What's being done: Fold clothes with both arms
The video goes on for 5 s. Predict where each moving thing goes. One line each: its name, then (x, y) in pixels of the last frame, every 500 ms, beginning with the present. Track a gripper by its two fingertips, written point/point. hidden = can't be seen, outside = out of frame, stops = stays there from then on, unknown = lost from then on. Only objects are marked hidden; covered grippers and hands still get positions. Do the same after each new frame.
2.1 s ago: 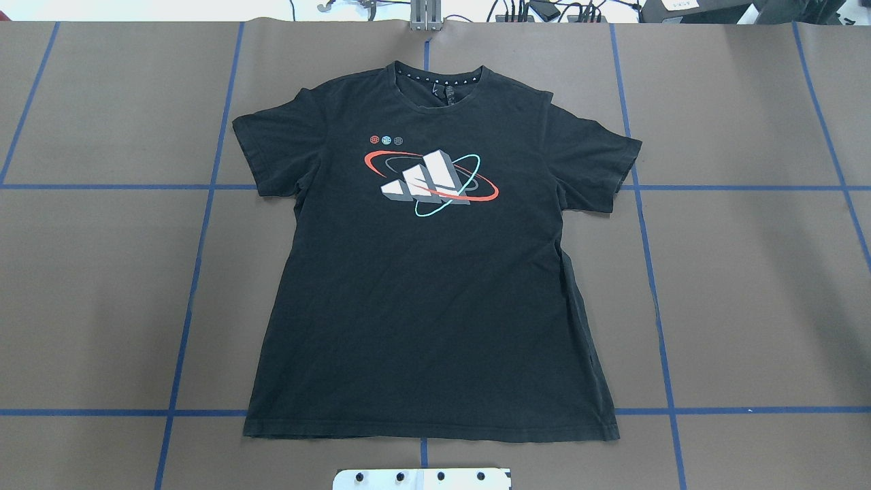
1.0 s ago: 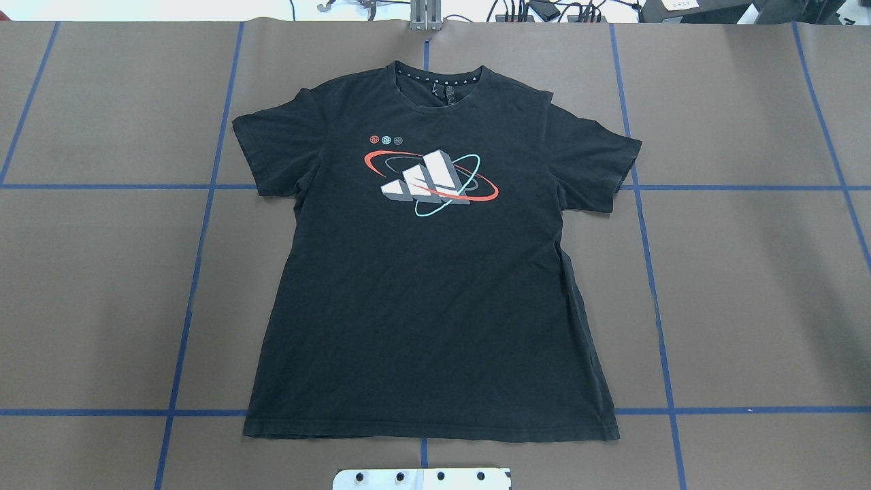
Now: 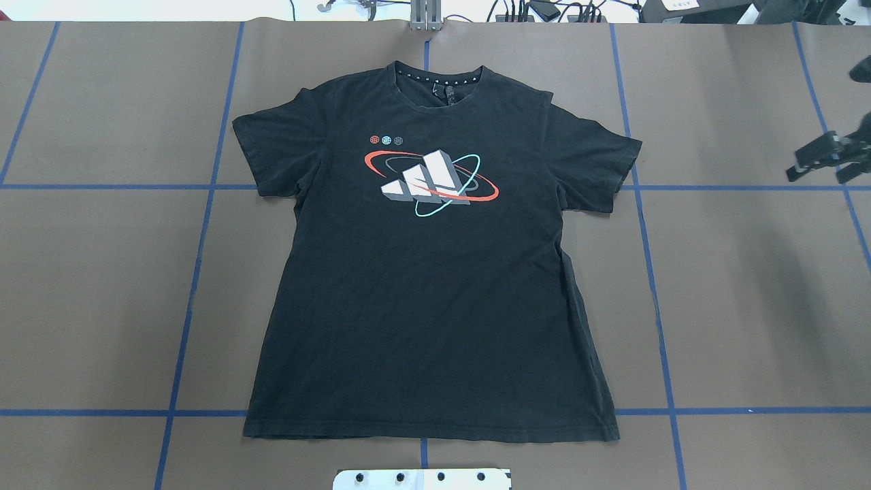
robot's left gripper: outside outside outside outside outside outside outside outside outside outside (65, 109)/(106, 121)
robot's right gripper: (790, 177)/(837, 179) (687, 149)/(731, 154) (641, 138)/(682, 142) (626, 140)/(663, 143) (618, 140)/(650, 141) (631, 143)/(632, 143) (604, 131)/(605, 131) (518, 123)/(518, 123) (491, 121)/(491, 121) (485, 126)/(487, 127) (454, 132)/(486, 143)

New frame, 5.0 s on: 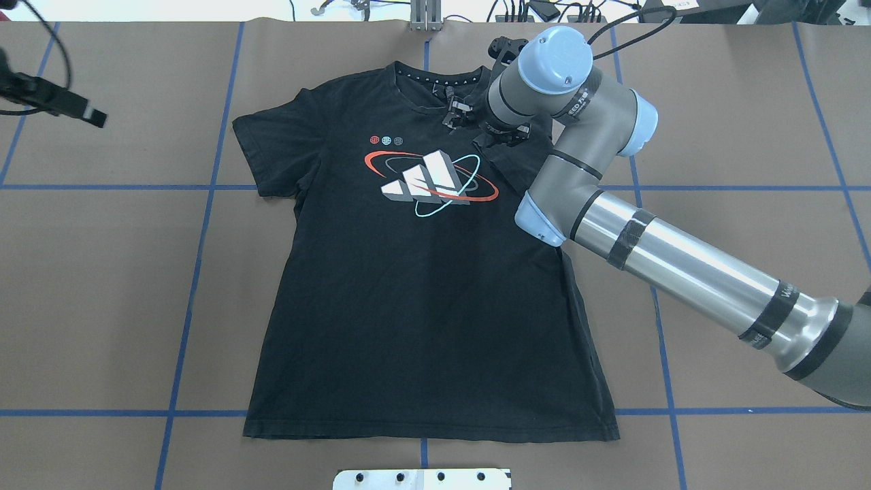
robot's left gripper: (61, 110)/(102, 122) (150, 101)/(187, 115) (187, 102)/(220, 117) (216, 117)/(237, 126) (222, 123)/(242, 131) (227, 122)/(245, 130) (231, 123)/(245, 130) (242, 124)/(242, 124) (277, 114)/(277, 114) (351, 139)/(351, 138) (362, 128)/(362, 128)
robot's right gripper: (455, 132)/(486, 143) (473, 142)/(517, 159) (520, 168)/(565, 185) (526, 170)/(570, 188) (526, 170)/(571, 188) (527, 170)/(571, 188) (528, 170)/(572, 188) (528, 171)/(573, 188) (540, 171)/(585, 189) (550, 170)/(594, 188) (551, 170)/(595, 188)

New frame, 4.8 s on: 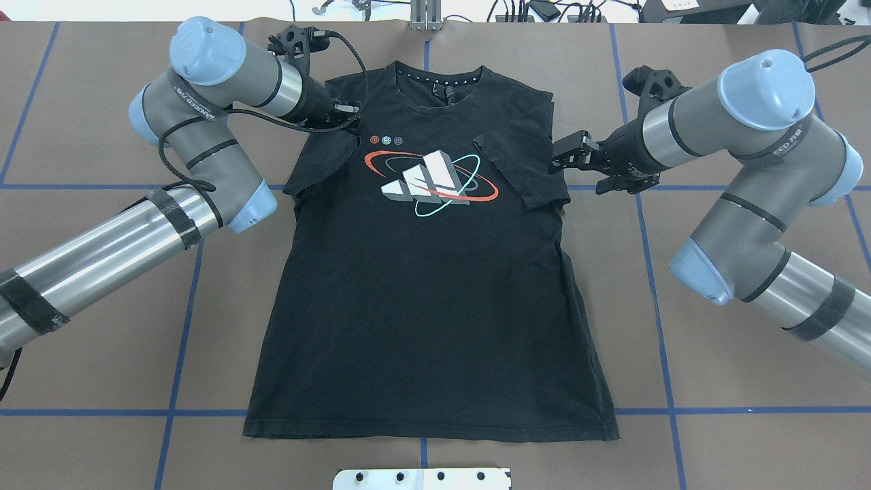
robot's left gripper: (360, 131)/(361, 131) (368, 119)/(369, 119) (372, 114)/(382, 113) (345, 124)/(383, 117) (314, 149)/(354, 140) (306, 158)/(345, 148) (302, 160)/(341, 150) (295, 165)/(333, 155) (292, 166)/(331, 156) stops
robot's right gripper: (551, 170)/(595, 188) (552, 171)/(596, 189) (555, 171)/(598, 189) (579, 201)/(621, 224) (613, 283)/(655, 315) (599, 363)/(641, 394) (597, 398)/(638, 425) (595, 413)/(634, 438) (596, 424)/(634, 447) (603, 430)/(620, 441) (611, 436)/(612, 437)

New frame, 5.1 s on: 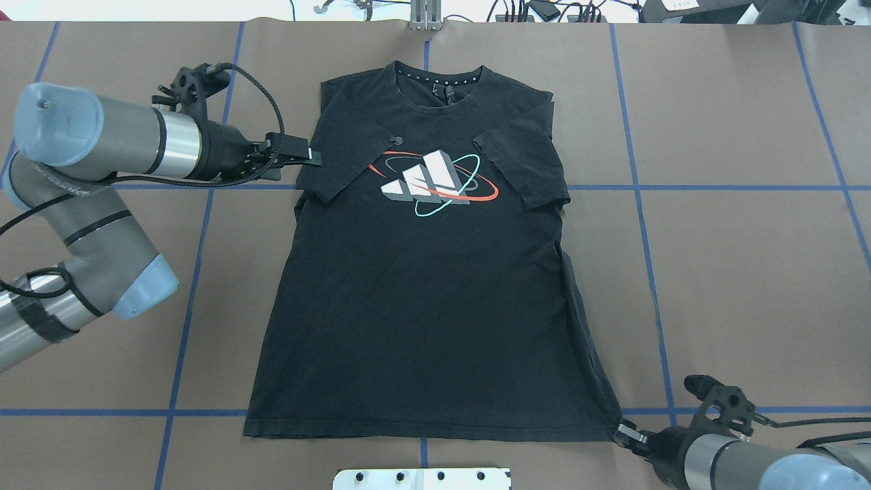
black printed t-shirt: (431, 265) (440, 276) (444, 281) (445, 282) (445, 282) (445, 282) (446, 282) (446, 283) (448, 285) (453, 296) (459, 301)
robot's left gripper: (283, 174)/(320, 161) (250, 244)/(285, 222) (240, 347)/(279, 323) (233, 426)/(273, 405) (244, 441)/(276, 425) (251, 446)/(280, 432) (253, 452)/(279, 440) (257, 455)/(278, 446) (270, 451)/(270, 451) (269, 457)/(269, 457) (278, 467)/(279, 467)
robot's right gripper: (617, 437)/(618, 437) (635, 451)/(637, 452) (644, 458)/(645, 459) (646, 458)/(647, 459) (646, 458)/(647, 459) (647, 458)/(648, 459) (647, 458)/(648, 458) (648, 458)/(649, 459) (647, 458)/(649, 459) (671, 464)/(672, 465) (697, 462)/(698, 463)

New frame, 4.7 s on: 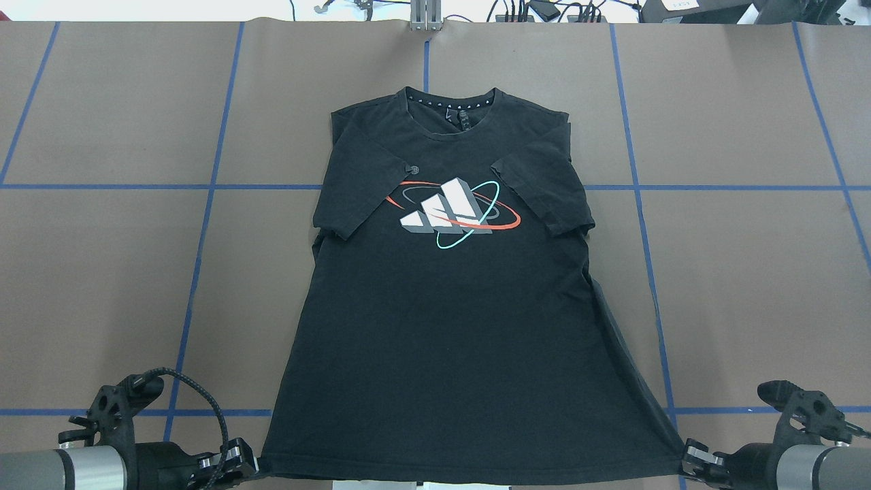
black printed t-shirt: (456, 305) (461, 298) (460, 254) (457, 223) (453, 211) (448, 204) (444, 197) stops
robot's left gripper: (270, 466)/(270, 466) (288, 440)/(288, 440) (280, 307)/(280, 307) (272, 223)/(272, 222) (274, 174)/(274, 174) (291, 151)/(291, 150) (291, 142)/(291, 142) (286, 141)/(287, 140) (275, 148)/(290, 137) (274, 146)/(295, 130) (275, 144)/(296, 129)
robot's right gripper: (684, 469)/(686, 470) (702, 432)/(703, 433) (694, 313)/(695, 314) (670, 234)/(671, 235) (652, 181)/(653, 182) (612, 142)/(613, 143) (592, 142)/(593, 142) (591, 148)/(592, 149) (589, 143)/(590, 144) (575, 136)/(600, 158) (579, 201)/(606, 228)

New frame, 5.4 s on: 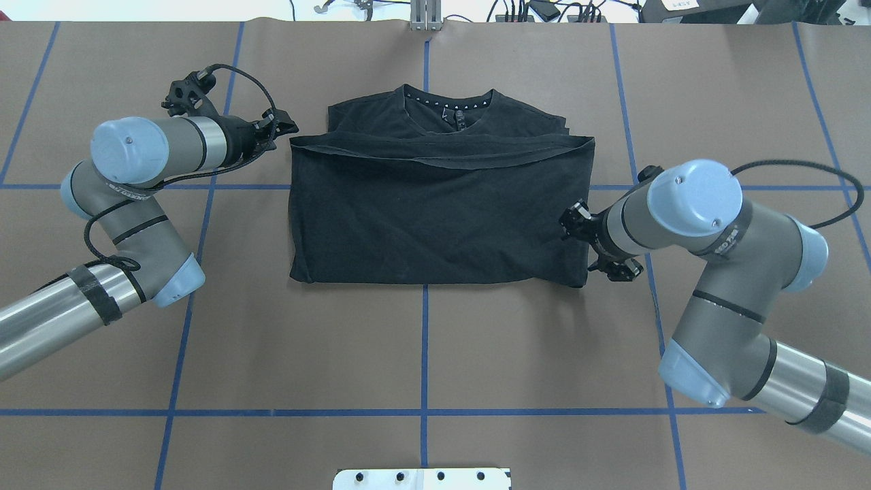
black printed t-shirt: (441, 192) (441, 192) (442, 194) (465, 221) (488, 248) (508, 278) (520, 312) (523, 320) stops
robot's left gripper: (275, 144)/(296, 128) (277, 143)/(297, 127) (277, 143)/(297, 127) (276, 143)/(297, 127) (283, 142)/(304, 125) (296, 156)/(318, 139) (304, 205)/(330, 190) (315, 274)/(344, 264) (318, 317)/(346, 312) (323, 324)/(349, 321) (330, 323)/(355, 320)
robot's right gripper: (567, 237)/(592, 265) (569, 262)/(593, 287) (578, 274)/(587, 284) (587, 282)/(587, 282) (632, 331)/(632, 331) (634, 427)/(634, 428) (633, 478)/(633, 478) (621, 465)/(648, 489) (618, 379)/(668, 433) (622, 360)/(670, 413) (625, 355)/(671, 407)

